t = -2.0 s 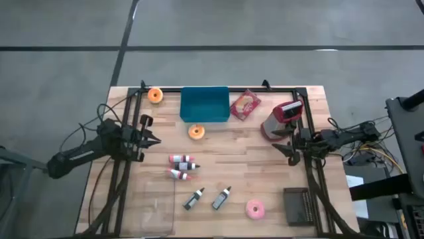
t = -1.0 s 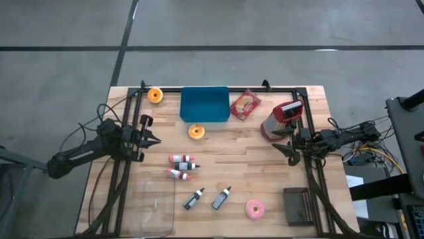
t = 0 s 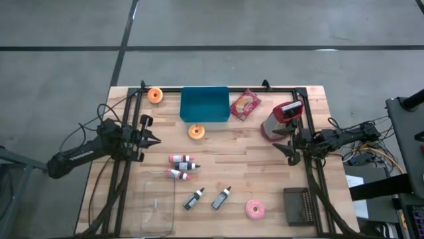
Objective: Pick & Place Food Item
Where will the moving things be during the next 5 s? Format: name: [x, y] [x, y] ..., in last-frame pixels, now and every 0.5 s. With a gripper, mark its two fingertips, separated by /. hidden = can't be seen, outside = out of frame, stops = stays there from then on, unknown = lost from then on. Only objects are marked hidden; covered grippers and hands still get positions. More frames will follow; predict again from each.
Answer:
robot's right gripper: [272, 144]/[272, 132] [275, 142]/[274, 130] [284, 137]/[282, 126] [263, 126]/[266, 114] [224, 127]/[228, 116] [206, 145]/[207, 134] [193, 150]/[194, 140] [191, 156]/[191, 146] [190, 159]/[190, 150] stops

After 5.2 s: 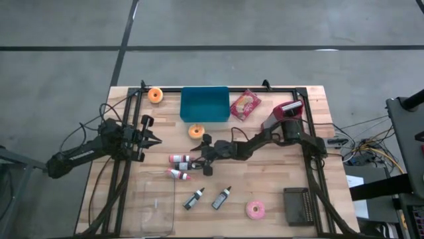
pink squeeze bottle: [181, 159] [181, 159] [181, 158] [181, 157] [189, 146] [209, 116] [223, 89] [225, 85] [224, 97] [223, 107] [222, 111]
robot's right gripper: [190, 160]/[190, 151] [187, 162]/[187, 153] [187, 160]/[187, 154] [187, 159]/[187, 155] [189, 153]/[189, 148] [221, 114]/[222, 109] [228, 88]/[229, 83] [228, 89]/[230, 85] [228, 104]/[229, 100] [226, 107]/[227, 103] [224, 107]/[225, 102]

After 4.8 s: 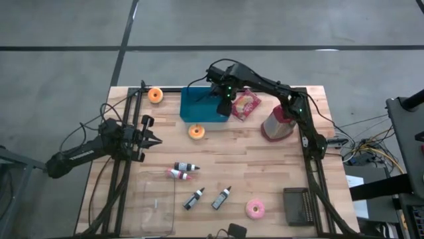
robot's right gripper: [224, 107]/[226, 102] [220, 101]/[222, 96] [203, 102]/[204, 96] [202, 107]/[203, 100] [201, 108]/[203, 101] [201, 107]/[203, 101] [211, 139]/[212, 133] [204, 160]/[204, 151] [195, 170]/[195, 161] [194, 172]/[193, 163] [192, 173]/[192, 164]

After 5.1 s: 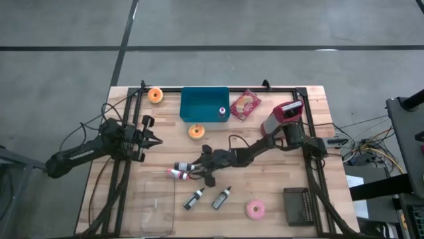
black squeeze bottle: [185, 167] [185, 167] [186, 165] [192, 156] [199, 147] [213, 120] [216, 102] [221, 96] hidden hidden hidden
robot's right gripper: [192, 173]/[192, 164] [192, 172]/[192, 165] [192, 170]/[192, 166] [193, 169]/[193, 164] [206, 150]/[206, 145] [215, 121]/[215, 116] [221, 105]/[222, 101] [225, 98]/[226, 94] stops

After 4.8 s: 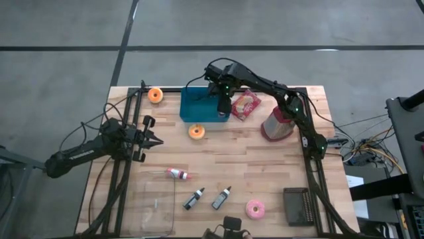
robot's right gripper: [223, 103]/[224, 97] [219, 100]/[220, 94] [204, 113]/[204, 106] [194, 127]/[193, 119] [166, 132]/[167, 122] [175, 133]/[178, 124] [202, 147]/[203, 139] [191, 166]/[192, 158] [188, 176]/[188, 167] [185, 179]/[185, 171] [183, 179]/[183, 171]

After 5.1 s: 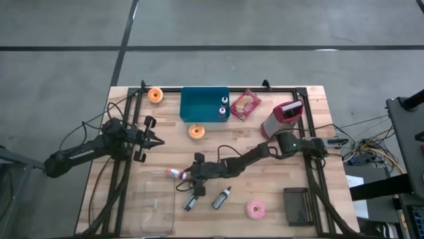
pink squeeze bottle: [178, 175] [177, 173] [179, 173] [193, 152] [207, 119] [214, 98] [219, 85] [222, 83] [224, 89] stops
robot's right gripper: [183, 179]/[183, 171] [183, 177]/[183, 171] [184, 175]/[185, 170] [200, 156]/[200, 151] [216, 120]/[217, 115] [221, 101]/[222, 96] [226, 87]/[227, 83] [228, 88]/[229, 84] [231, 91]/[232, 87] [230, 93]/[231, 89] [230, 96]/[231, 92]

